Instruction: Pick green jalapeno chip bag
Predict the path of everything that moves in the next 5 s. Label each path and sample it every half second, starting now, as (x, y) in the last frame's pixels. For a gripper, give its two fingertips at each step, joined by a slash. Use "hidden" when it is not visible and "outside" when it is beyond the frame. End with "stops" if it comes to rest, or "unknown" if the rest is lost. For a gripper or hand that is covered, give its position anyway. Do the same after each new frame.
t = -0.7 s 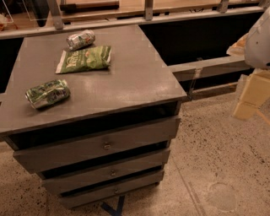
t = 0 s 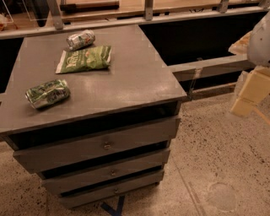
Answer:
robot gripper with yellow fingers: (233, 118)/(230, 50) (212, 102)/(217, 45) (190, 86)/(204, 39) (165, 72)/(187, 32) (132, 61)/(161, 24) (131, 64)/(160, 28) (123, 68)/(150, 33) (112, 71)/(137, 38) (104, 73)/(124, 42) (96, 72)/(115, 43) (92, 72)/(109, 45)

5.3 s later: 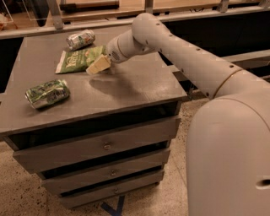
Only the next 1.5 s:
green jalapeno chip bag: (84, 59) (79, 60) (73, 61) (73, 55)
robot gripper with yellow fingers: (89, 72)/(105, 46) (90, 67)/(100, 51) (92, 62)/(94, 57) (90, 47)/(92, 44)

